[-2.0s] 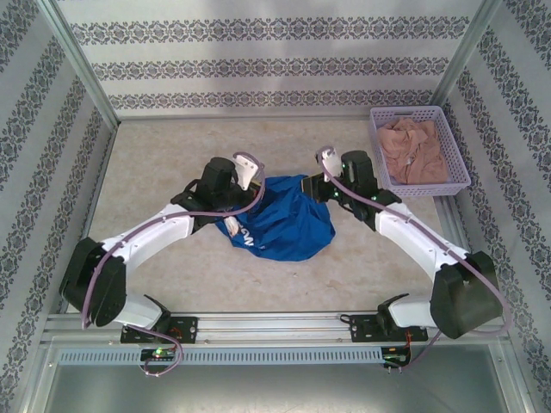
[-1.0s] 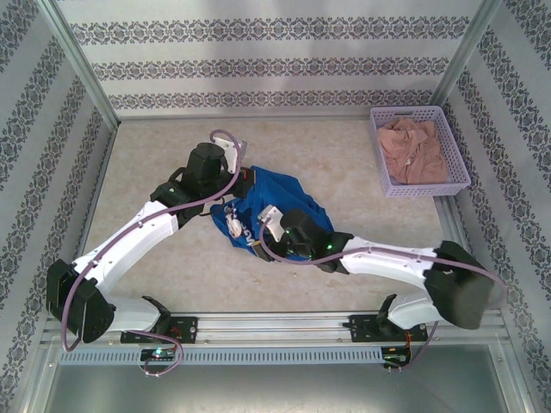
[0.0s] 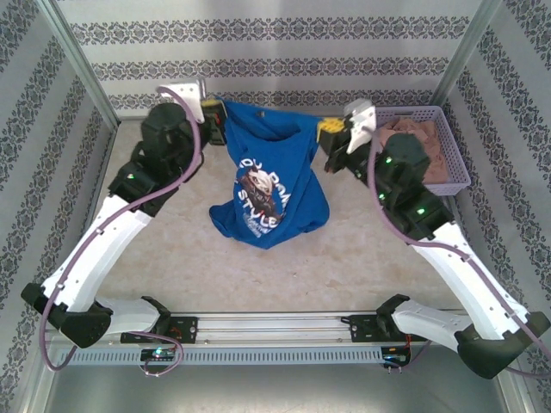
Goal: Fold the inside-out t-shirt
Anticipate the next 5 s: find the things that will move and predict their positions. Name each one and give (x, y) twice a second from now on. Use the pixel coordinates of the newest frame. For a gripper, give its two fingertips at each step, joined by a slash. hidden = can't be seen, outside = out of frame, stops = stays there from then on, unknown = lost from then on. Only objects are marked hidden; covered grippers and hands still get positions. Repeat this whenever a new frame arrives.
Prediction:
blue t-shirt: (270, 176) (307, 127) (375, 133) (295, 195) (282, 199) (283, 199) (285, 199) (291, 199) (304, 199) (307, 204) (307, 206)
robot's left gripper: (219, 104)/(219, 104) (272, 36)/(273, 36) (287, 43)/(287, 43) (212, 132)/(213, 132) (162, 187)/(185, 180) (173, 212)/(195, 202) (197, 218)/(218, 214) (230, 207)/(253, 214) (263, 201)/(263, 201) (268, 224)/(268, 224) (266, 221)/(267, 221)
robot's right gripper: (319, 125)/(319, 124) (410, 68)/(411, 67) (407, 72)/(408, 71) (235, 187)/(235, 187) (251, 194)/(261, 186) (260, 227)/(263, 218) (262, 205)/(263, 205) (264, 190)/(264, 189) (283, 187)/(284, 186) (295, 210)/(306, 204) (275, 223)/(276, 223)

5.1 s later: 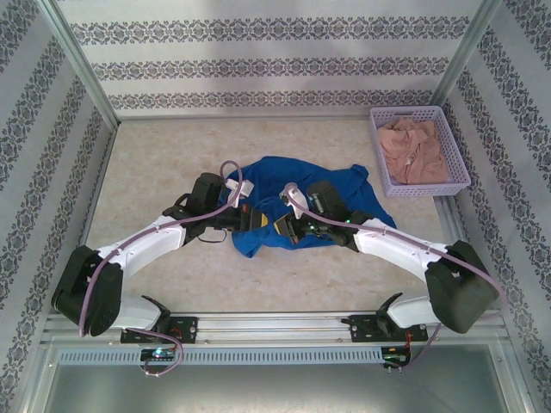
robot's left gripper: (265, 221)/(266, 221) (262, 224)/(262, 224) (267, 224)/(267, 224) (266, 222)/(266, 222) (226, 207)/(246, 211) (258, 231)/(268, 237) (276, 232)/(276, 232) (279, 215)/(280, 215) (286, 218)/(287, 218) (267, 213)/(279, 216) (278, 222)/(282, 223)
robot's right gripper: (276, 225)/(276, 224) (294, 235)/(295, 234) (290, 229)/(303, 221) (276, 236)/(279, 234) (276, 224)/(276, 224) (278, 219)/(278, 219) (280, 221)/(280, 220) (297, 216)/(309, 210) (277, 227)/(284, 222) (294, 217)/(295, 217) (295, 218)/(296, 218)

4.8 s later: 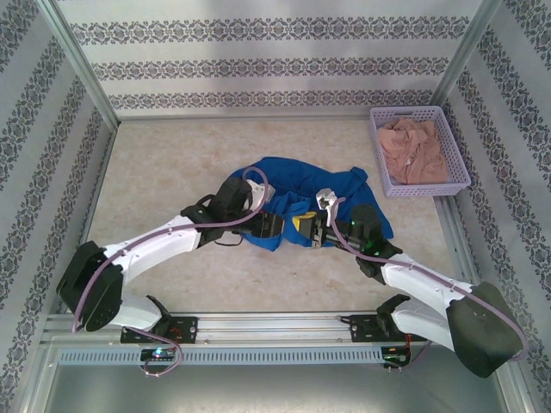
robot's left gripper: (274, 222)/(283, 225) (278, 214)/(278, 214) (269, 212)/(269, 212) (267, 207)/(268, 207) (266, 208)/(266, 208) (264, 209)/(264, 209) (250, 202)/(255, 204) (244, 208)/(257, 221) (272, 207)/(279, 215) (275, 199)/(275, 199) (267, 209)/(268, 209)
robot's right gripper: (294, 218)/(294, 218) (302, 221)/(302, 220) (307, 229)/(316, 224) (299, 231)/(310, 219) (276, 232)/(285, 223) (280, 214)/(280, 214) (277, 204)/(277, 204) (275, 192)/(275, 192) (273, 190)/(273, 190) (287, 184)/(293, 186) (306, 208)/(317, 206)

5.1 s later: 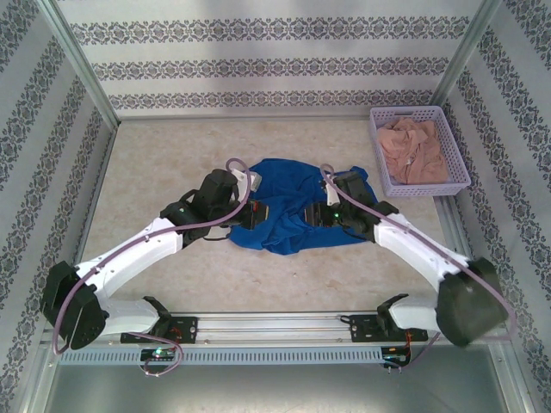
robot's left gripper: (267, 211)/(267, 211) (266, 212)/(266, 212) (272, 217)/(278, 218) (292, 213)/(304, 214) (299, 220)/(302, 220) (295, 226)/(301, 227) (288, 225)/(289, 225) (285, 221)/(293, 224) (292, 222)/(299, 225) (266, 229)/(266, 229) (242, 245)/(255, 250)
robot's right gripper: (309, 213)/(322, 212) (309, 212)/(317, 212) (309, 207)/(310, 207) (311, 204)/(312, 204) (311, 202)/(311, 202) (312, 201)/(312, 201) (314, 200)/(314, 200) (313, 200)/(314, 200) (313, 200)/(314, 200) (304, 207)/(304, 207) (283, 217)/(283, 217)

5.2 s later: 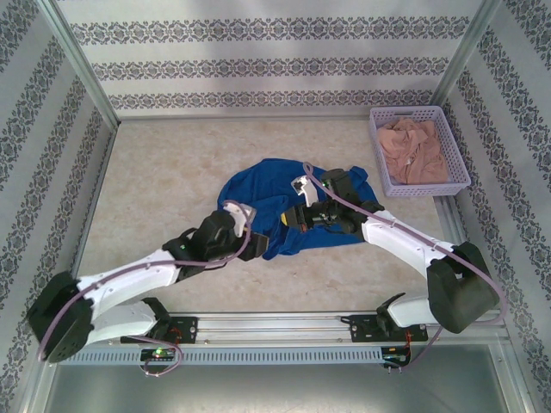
robot's left gripper: (252, 233)/(266, 240) (274, 232)/(275, 233) (270, 221)/(270, 221) (267, 221)/(267, 221) (266, 221)/(266, 221) (245, 218)/(245, 218) (245, 268)/(250, 270) (234, 264)/(250, 271) (208, 200)/(226, 193) (224, 196)/(235, 192) (230, 195)/(234, 194)
robot's right gripper: (282, 218)/(282, 217) (282, 217)/(283, 217) (285, 243)/(299, 237) (292, 251)/(305, 246) (289, 249)/(295, 248) (302, 238)/(302, 238) (312, 263)/(314, 262) (314, 260)/(328, 257) (305, 179)/(321, 180) (296, 166)/(314, 164) (295, 169)/(301, 167)

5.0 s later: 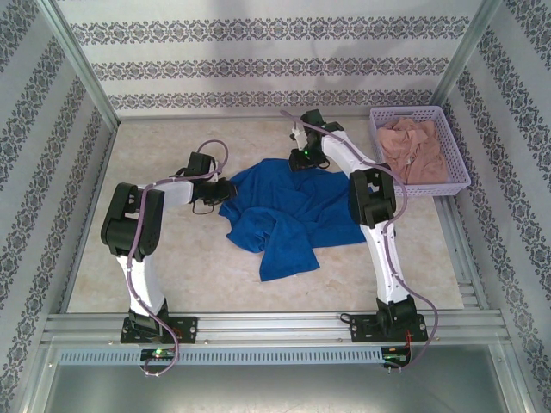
blue t-shirt: (300, 214) (289, 185) (275, 181) (260, 178) (259, 178) (259, 178) (258, 177) (257, 177) (258, 180) (265, 203) (269, 219)
robot's left gripper: (230, 195)/(234, 194) (229, 157)/(230, 157) (211, 156)/(222, 157) (225, 228)/(244, 229) (259, 231)/(275, 242) (276, 219)/(276, 219) (268, 204)/(268, 204) (236, 196)/(249, 200) (249, 215)/(268, 226) (277, 211)/(277, 211) (255, 214)/(263, 214)
robot's right gripper: (294, 168)/(302, 167) (304, 138)/(305, 138) (321, 141)/(334, 136) (294, 222)/(310, 217) (304, 207)/(319, 207) (308, 216)/(323, 214) (272, 219)/(286, 208) (278, 206)/(279, 206) (279, 206)/(280, 206) (308, 213)/(309, 212) (309, 220)/(309, 220)

